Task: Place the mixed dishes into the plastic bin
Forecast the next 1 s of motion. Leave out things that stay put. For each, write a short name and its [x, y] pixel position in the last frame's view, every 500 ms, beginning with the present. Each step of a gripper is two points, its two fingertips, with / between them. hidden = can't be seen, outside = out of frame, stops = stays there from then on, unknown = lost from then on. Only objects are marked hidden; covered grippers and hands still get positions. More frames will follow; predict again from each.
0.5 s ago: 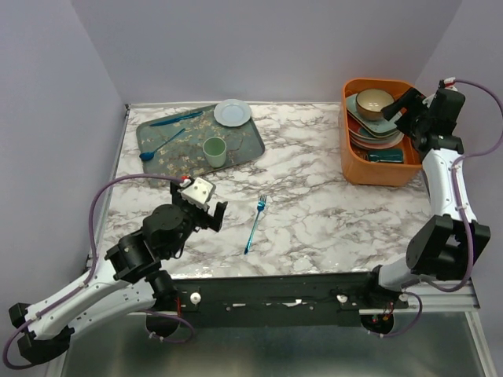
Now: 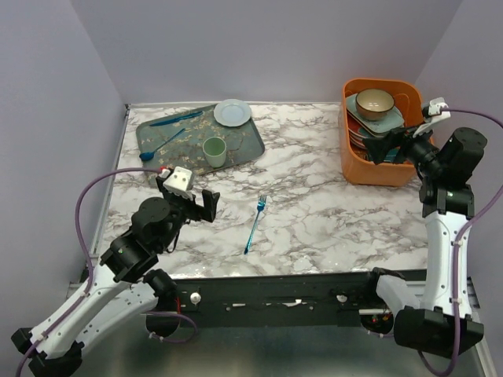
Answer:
robot's left gripper: [192, 183]/[219, 193] [179, 179]/[207, 181] [165, 180]/[194, 180]
robot's right gripper: [365, 139]/[390, 130] [360, 153]/[385, 141] [371, 151]/[400, 143]

